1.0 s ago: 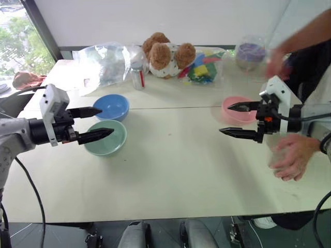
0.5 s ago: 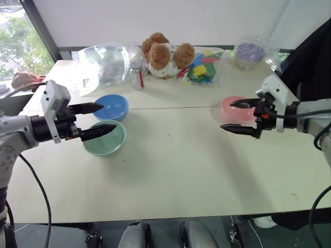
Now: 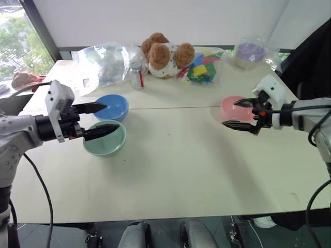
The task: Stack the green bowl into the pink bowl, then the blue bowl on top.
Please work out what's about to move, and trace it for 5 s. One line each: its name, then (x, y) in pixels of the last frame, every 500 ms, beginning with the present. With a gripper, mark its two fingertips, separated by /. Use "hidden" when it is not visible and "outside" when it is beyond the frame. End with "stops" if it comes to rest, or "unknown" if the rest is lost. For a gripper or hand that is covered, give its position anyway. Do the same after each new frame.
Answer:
pink bowl: (238, 110) (238, 110) (226, 110) (177, 119) (167, 133) (172, 132) stops
green bowl: (105, 138) (105, 138) (102, 139) (100, 139) (101, 139) (105, 138) (104, 137) (144, 122) (168, 129) (172, 132) (173, 132)
left gripper: (107, 106)/(120, 126) (113, 105)/(126, 125) (111, 107)/(124, 127) (106, 108)/(119, 129) (97, 126)/(110, 146) (85, 143)/(96, 163) (98, 149)/(106, 157) (133, 133)/(139, 142) (157, 138)/(159, 145) (161, 125)/(151, 147) (121, 99)/(124, 122)
right gripper: (233, 104)/(222, 123) (229, 111)/(217, 126) (219, 115)/(215, 121) (179, 129)/(176, 139) (171, 131)/(174, 151) (190, 104)/(189, 130) (199, 105)/(196, 130) (209, 116)/(204, 140) (218, 122)/(210, 146) (216, 120)/(207, 143) (198, 109)/(191, 134)

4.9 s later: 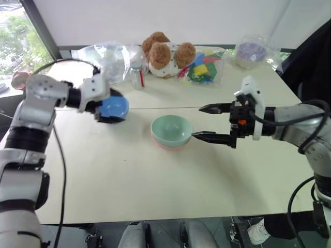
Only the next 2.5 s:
blue bowl: (111, 109) (114, 108) (149, 104) (181, 110) (175, 122) (172, 128)
left gripper: (124, 96)/(126, 120) (110, 110)/(116, 128) (142, 110)/(146, 123) (171, 118)/(173, 127) (176, 113)/(168, 132) (178, 92)/(169, 118)
right gripper: (199, 110)/(191, 134) (197, 109)/(190, 134) (211, 110)/(202, 134) (223, 111)/(213, 135) (226, 113)/(214, 136) (226, 114)/(214, 137)

